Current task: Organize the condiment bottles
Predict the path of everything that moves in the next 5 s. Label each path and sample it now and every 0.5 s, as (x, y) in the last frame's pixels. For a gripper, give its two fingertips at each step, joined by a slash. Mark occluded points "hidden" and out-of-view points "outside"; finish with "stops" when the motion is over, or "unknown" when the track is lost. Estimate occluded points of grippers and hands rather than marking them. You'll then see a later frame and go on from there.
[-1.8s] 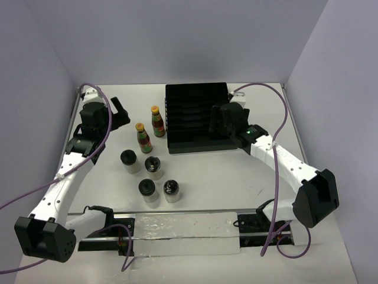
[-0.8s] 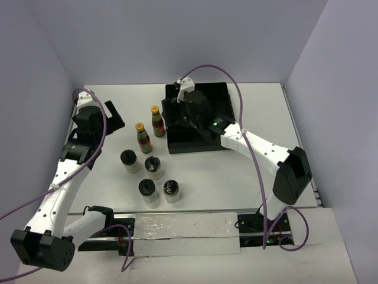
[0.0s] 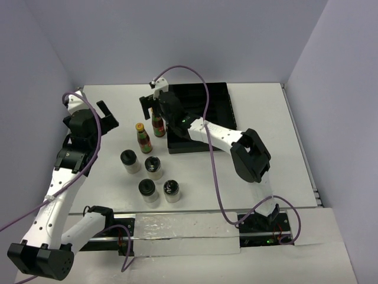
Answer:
yellow-capped sauce bottle: (158, 122) (158, 122) (158, 122) (158, 122) (155, 96) (167, 76) (185, 78) (185, 80) (186, 82) (186, 83) hidden
robot's left gripper: (90, 124)/(111, 114) (89, 124)/(110, 115) (89, 125)/(110, 116) (89, 126)/(110, 116) (88, 126)/(110, 117) (92, 127)/(113, 117) (98, 126)/(118, 117) (100, 126)/(120, 117) (101, 126)/(120, 117) (101, 127)/(121, 119) (101, 132)/(120, 122)
robot's right gripper: (143, 106)/(161, 99) (145, 107)/(160, 102) (147, 114)/(160, 109) (149, 114)/(157, 110) (142, 81)/(150, 78) (166, 64)/(175, 63) (181, 65)/(189, 65) (182, 69)/(189, 69) (180, 73)/(190, 73) (179, 68)/(194, 67) (151, 92)/(169, 84)

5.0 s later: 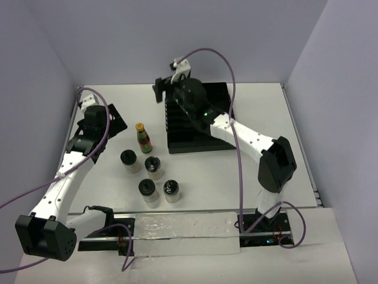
yellow-capped sauce bottle: (144, 139) (144, 139) (144, 139) (142, 140) (138, 131) (166, 95) (182, 88) (198, 82) (206, 80) stops
robot's left gripper: (102, 132)/(121, 121) (80, 131)/(98, 116) (81, 131)/(99, 117) (82, 133)/(100, 119) (83, 134)/(100, 120) (83, 134)/(101, 119) (85, 132)/(103, 118) (87, 132)/(105, 119) stops
robot's right gripper: (153, 87)/(171, 79) (135, 133)/(151, 121) (132, 133)/(146, 123) (133, 130)/(140, 126) (129, 122)/(136, 117) (159, 83)/(168, 81) (207, 65)/(216, 65) (205, 63)/(213, 63) (204, 68)/(211, 68) (198, 70)/(214, 71) (206, 50)/(227, 52)

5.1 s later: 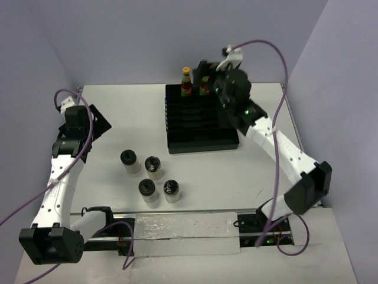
shaker with glossy black lid: (172, 191) (172, 191) (172, 191) (172, 191) (172, 191) (190, 161) (223, 117) (226, 98) (223, 97) (223, 98) (223, 101)
robot's right gripper: (192, 71)/(214, 69) (160, 152)/(178, 140) (167, 188)/(183, 173) (163, 197)/(178, 182) (164, 194)/(175, 184) (180, 171)/(192, 163) (225, 106)/(240, 106) (223, 93)/(236, 94) (217, 94)/(230, 95) (219, 94)/(232, 95) (216, 95)/(233, 96)

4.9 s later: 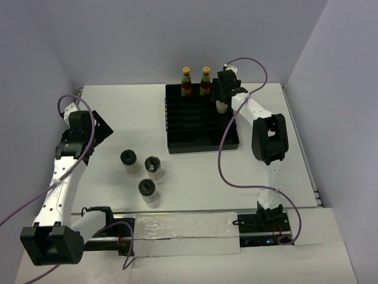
shaker with glossy black lid: (154, 168) (154, 168) (154, 168) (154, 168) (154, 168) (154, 166) (184, 127) (222, 112) (229, 112) (225, 111) (224, 115)
robot's right gripper: (216, 97)/(232, 98) (211, 77)/(232, 78) (150, 156)/(168, 143) (142, 172)/(158, 158) (146, 172)/(160, 161) (146, 171)/(158, 161) (172, 125)/(187, 120) (221, 107)/(236, 108) (224, 109)/(238, 110) (220, 109)/(233, 110) (217, 109)/(235, 110)

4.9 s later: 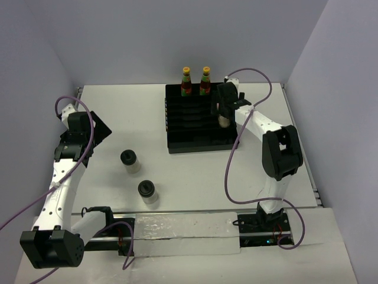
jar with matte black lid: (148, 192) (148, 192) (148, 192) (148, 192) (148, 192) (148, 192) (148, 192) hidden hidden (185, 140) (210, 135)
robot's right gripper: (217, 110)/(235, 111) (201, 100)/(223, 99) (138, 191)/(151, 171) (138, 201)/(150, 182) (135, 198)/(147, 179) (138, 196)/(151, 177) (139, 195)/(152, 176) (141, 196)/(152, 180) (142, 193)/(151, 180) (168, 144)/(182, 136) (209, 132)/(223, 130)

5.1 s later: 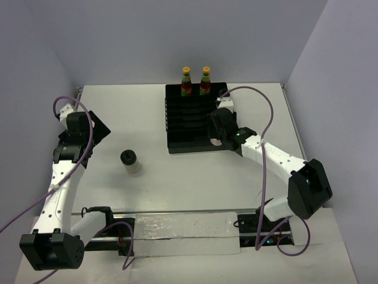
jar with matte black lid: (131, 162) (131, 162) (131, 162) (131, 162) (131, 162) (131, 162) (132, 148) (151, 137) (176, 134) (187, 135) (192, 136)
robot's left gripper: (86, 143)/(104, 129) (86, 143)/(104, 129) (93, 142)/(112, 131) (114, 150)/(134, 144) (115, 157)/(136, 151) (119, 158)/(135, 154) (120, 154)/(134, 150) (140, 125)/(156, 123) (171, 127)/(185, 127) (181, 127)/(194, 127) (185, 131)/(199, 132)
robot's right gripper: (212, 130)/(226, 129) (211, 131)/(225, 130) (208, 131)/(227, 130) (211, 120)/(232, 121) (212, 120)/(233, 120) (212, 120)/(233, 120) (213, 120)/(234, 120) (217, 118)/(239, 119) (223, 117)/(245, 119) (227, 118)/(249, 120) (227, 119)/(250, 120)

